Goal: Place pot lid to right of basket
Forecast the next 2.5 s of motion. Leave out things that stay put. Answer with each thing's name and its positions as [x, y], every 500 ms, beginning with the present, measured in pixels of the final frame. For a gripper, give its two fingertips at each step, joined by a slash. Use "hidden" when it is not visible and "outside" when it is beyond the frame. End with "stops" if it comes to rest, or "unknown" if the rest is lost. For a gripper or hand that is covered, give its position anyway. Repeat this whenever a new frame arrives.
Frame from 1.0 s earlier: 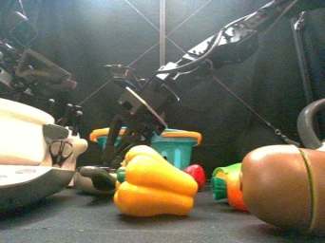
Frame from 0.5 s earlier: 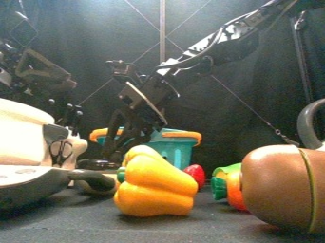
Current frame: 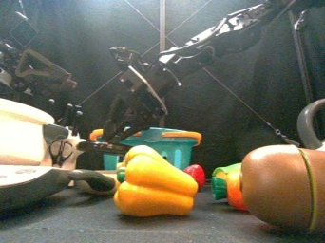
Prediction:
dark round pot lid: [104, 148] [108, 146] [116, 147] [166, 142] [215, 149] [236, 163]
right gripper: [106, 140]/[113, 142] [109, 138]/[117, 140] [118, 140]/[125, 142] [160, 134]/[168, 136] [207, 140]/[215, 142] [227, 156]/[235, 157]

